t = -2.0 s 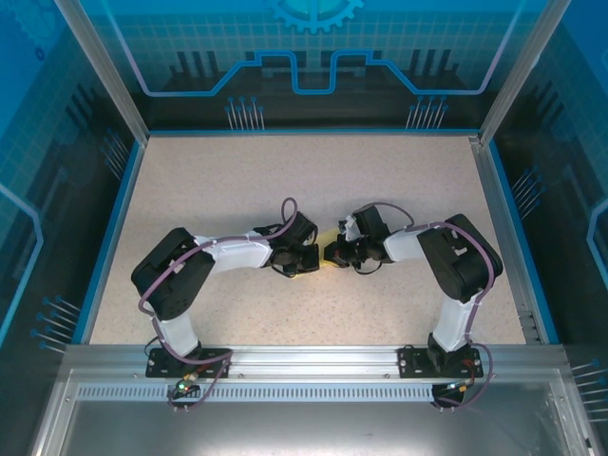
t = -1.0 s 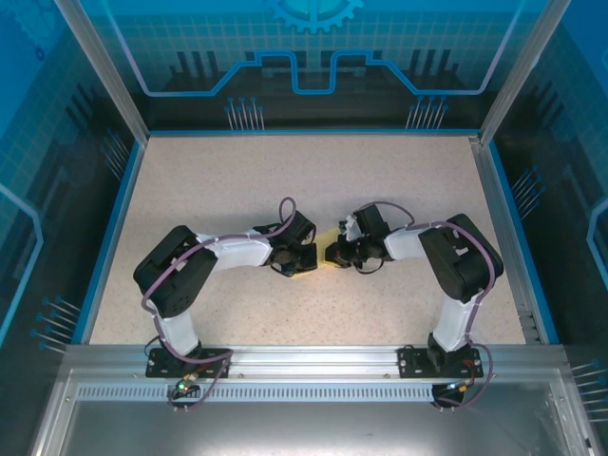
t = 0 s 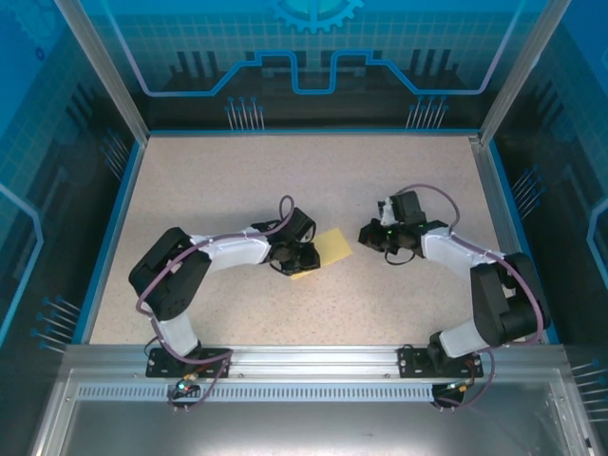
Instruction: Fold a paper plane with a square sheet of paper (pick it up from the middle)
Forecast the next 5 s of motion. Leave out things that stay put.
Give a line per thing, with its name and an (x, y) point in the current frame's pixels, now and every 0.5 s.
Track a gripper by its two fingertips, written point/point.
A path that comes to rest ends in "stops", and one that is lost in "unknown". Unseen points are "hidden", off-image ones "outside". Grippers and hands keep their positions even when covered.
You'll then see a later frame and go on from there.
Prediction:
robot's left gripper: (310, 268)/(316, 267) (272, 249)/(286, 243) (232, 254)/(254, 238) (228, 254)/(253, 238) (229, 254)/(254, 238) (240, 258)/(267, 243) (263, 273)/(289, 260) (282, 283)/(298, 273) (288, 284)/(302, 276) stops
robot's right gripper: (359, 240)/(360, 240) (325, 246)/(335, 247) (283, 257)/(293, 255) (287, 273)/(296, 268) (304, 250)/(322, 244) (320, 243)/(341, 242) (304, 242)/(323, 238) (307, 246)/(325, 244) stops

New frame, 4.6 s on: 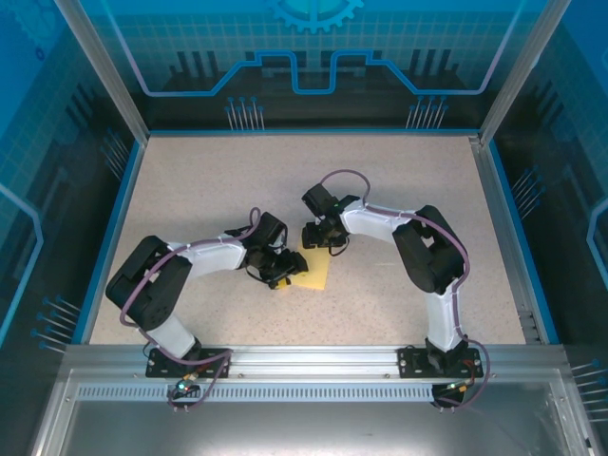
robot's left gripper: (290, 283)/(305, 275) (290, 283)/(305, 275) (294, 280)/(309, 273) (293, 276)/(307, 270) (295, 271)/(309, 265) (299, 270)/(312, 264) (304, 263)/(316, 260) (302, 258)/(313, 255) (295, 278)/(298, 276) (293, 278)/(297, 276) (295, 271)/(303, 267)

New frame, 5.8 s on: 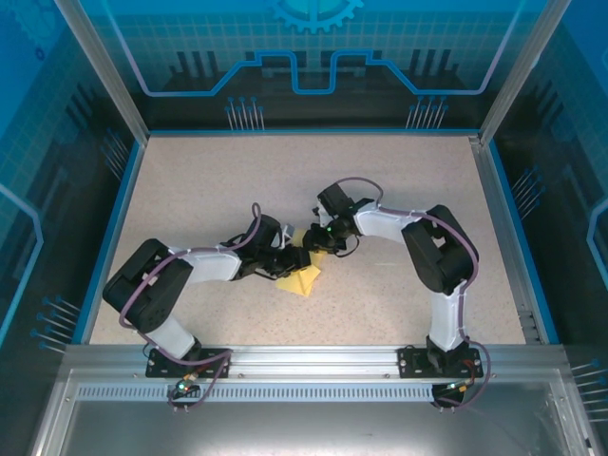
robot's right gripper: (306, 250)/(315, 251) (319, 259)/(327, 261) (316, 269)/(324, 270) (314, 269)/(319, 270) stops

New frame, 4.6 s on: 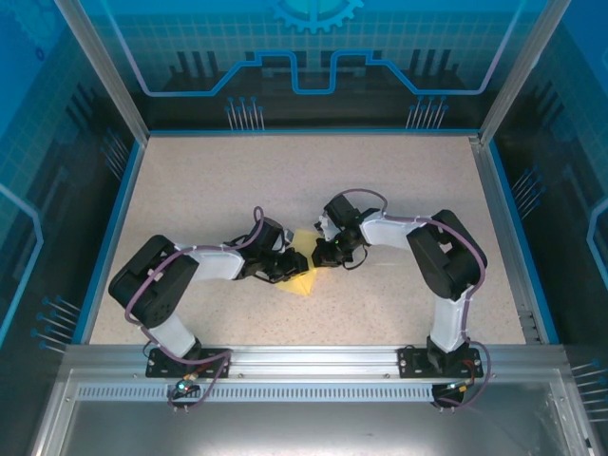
robot's left gripper: (304, 273)/(308, 270) (304, 273)/(308, 271) (304, 274)/(308, 271) (304, 274)/(308, 272) (304, 274)/(306, 273) (304, 275)/(306, 273) (303, 273)/(306, 271) (306, 262)/(309, 261) (305, 263)/(307, 261) (296, 266)/(299, 265) (294, 265)/(297, 264)

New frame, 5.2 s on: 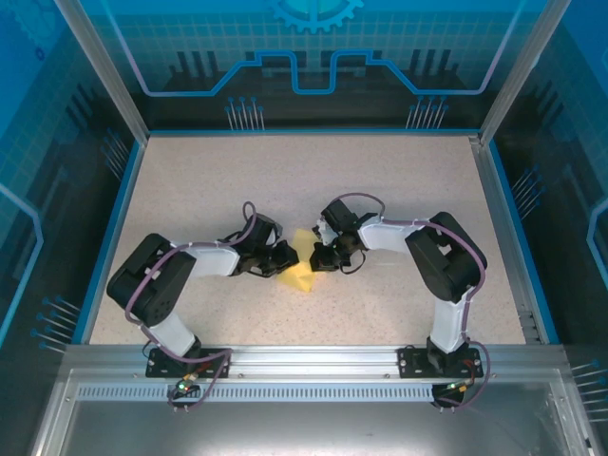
robot's right gripper: (313, 271)/(314, 271) (313, 271)/(314, 271) (313, 271)/(314, 271) (314, 271)/(314, 271) (313, 271)/(314, 271) (315, 270)/(315, 270) (310, 264)/(311, 264) (304, 283)/(304, 283) (304, 287)/(304, 287) (304, 285)/(304, 285) (308, 291)/(309, 291)

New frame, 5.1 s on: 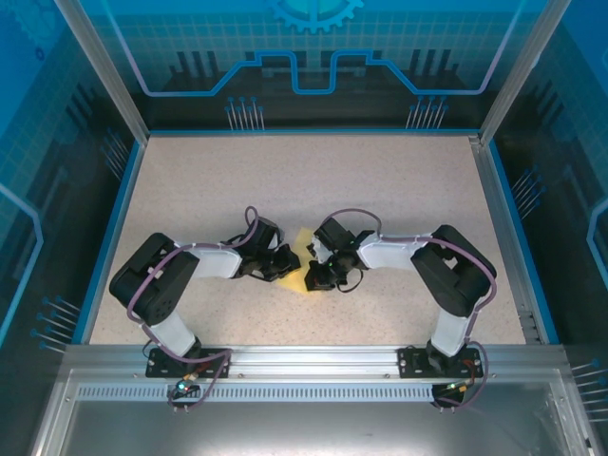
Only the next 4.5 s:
robot's left gripper: (297, 269)/(299, 268) (297, 269)/(299, 268) (297, 269)/(299, 268) (291, 264)/(293, 262) (288, 261)/(291, 258) (285, 249)/(288, 246) (279, 267)/(282, 264) (282, 275)/(285, 273) (287, 278)/(291, 275) (290, 254)/(291, 254)
robot's right gripper: (308, 290)/(308, 290) (307, 293)/(307, 293) (306, 284)/(306, 284) (311, 271)/(312, 271) (303, 265)/(304, 265) (301, 262)/(301, 262) (320, 246)/(324, 247) (311, 238)/(314, 239) (308, 232)/(311, 232) (317, 243)/(317, 243)

